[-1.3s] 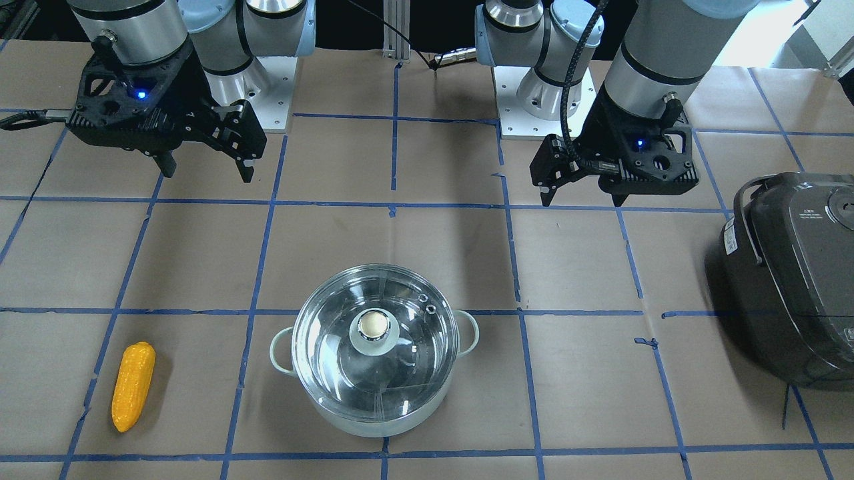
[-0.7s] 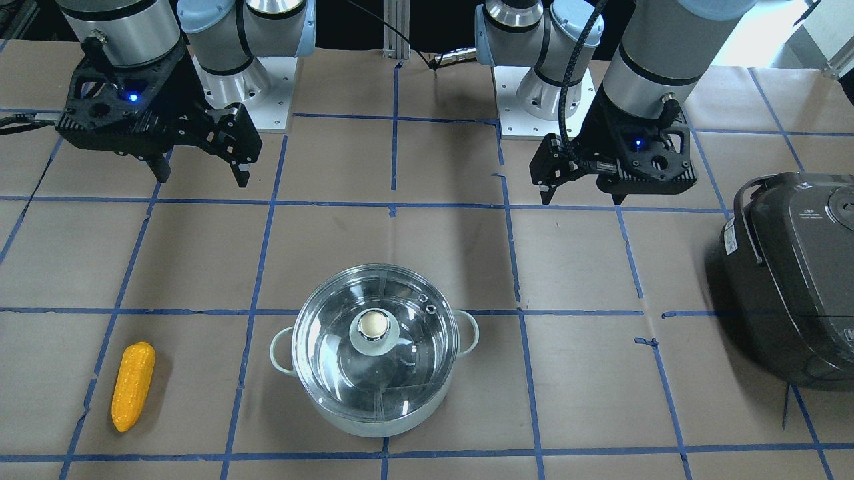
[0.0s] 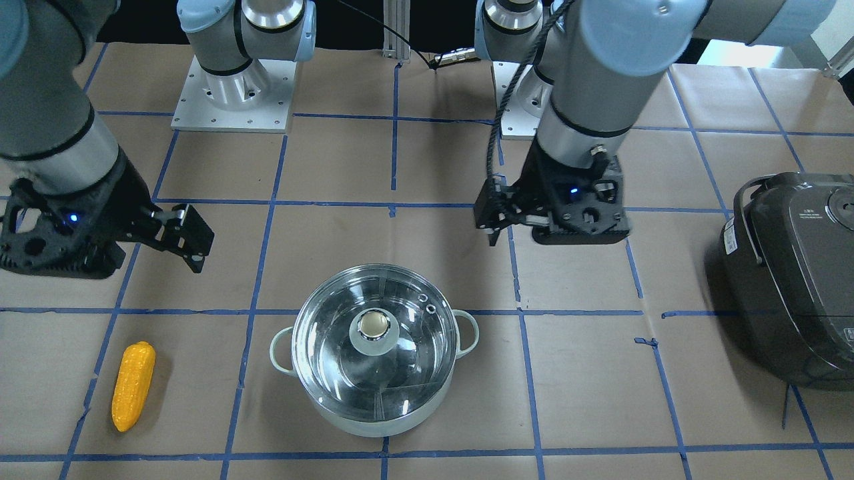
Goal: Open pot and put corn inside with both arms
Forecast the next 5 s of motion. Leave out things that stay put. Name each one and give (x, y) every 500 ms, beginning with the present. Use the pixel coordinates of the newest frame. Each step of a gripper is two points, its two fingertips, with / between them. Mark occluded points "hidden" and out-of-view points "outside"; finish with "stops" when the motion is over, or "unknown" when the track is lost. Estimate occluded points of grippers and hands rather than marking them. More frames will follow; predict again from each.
yellow corn cob: (132, 385) (132, 385) (132, 385) (129, 387) (136, 385) (173, 375) (210, 366) (312, 356) (370, 355) (374, 361) (378, 366)
glass pot lid with knob: (374, 340) (374, 340) (374, 340) (374, 340) (384, 341) (422, 343) (459, 345) (562, 361) (615, 379) (611, 394) (608, 404)
robot's left gripper: (566, 236)/(500, 238) (450, 298)/(384, 302) (409, 311)/(345, 318) (403, 322)/(341, 328) (393, 327)/(351, 331) (388, 320)/(355, 322) (484, 323)/(447, 323) (624, 356)/(590, 358) (635, 370)/(607, 373) (635, 391)/(608, 395) (650, 382)/(601, 388)
robot's right gripper: (198, 264)/(125, 260) (165, 348)/(103, 345) (146, 381)/(95, 378) (160, 383)/(120, 380) (144, 387)/(122, 386) (158, 379)/(133, 379) (243, 358)/(217, 359) (371, 343)/(345, 344) (388, 348)/(363, 349) (390, 353)/(366, 354) (393, 364)/(370, 365)

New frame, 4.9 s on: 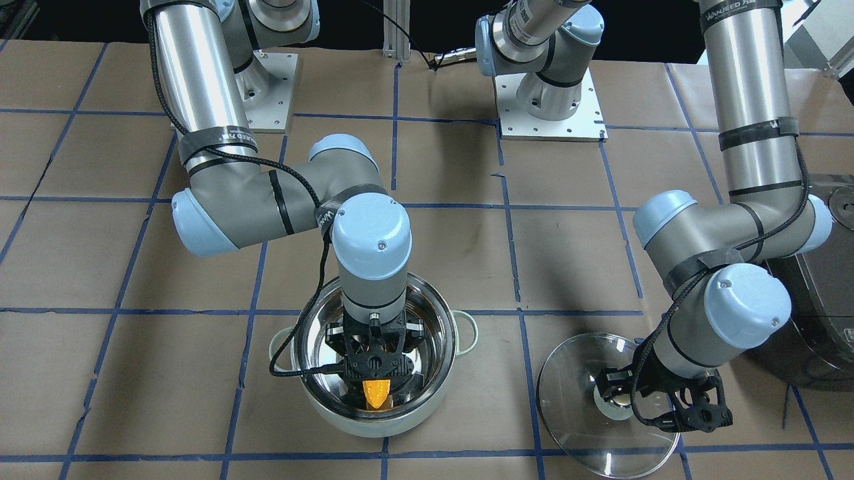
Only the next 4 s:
robot's left gripper: (644, 389)/(602, 394) (655, 333)/(598, 338) (640, 240)/(573, 242) (621, 220)/(553, 219) (614, 207)/(547, 204) (616, 209)/(549, 206) (619, 207)/(551, 205) (623, 207)/(555, 205) (633, 206)/(564, 206)
robot's right gripper: (392, 361)/(369, 363) (394, 368)/(371, 369) (399, 366)/(367, 368) (406, 342)/(348, 345) (354, 269)/(287, 268) (266, 165)/(197, 158) (260, 159)/(192, 152) (257, 162)/(188, 155) (255, 166)/(184, 159)

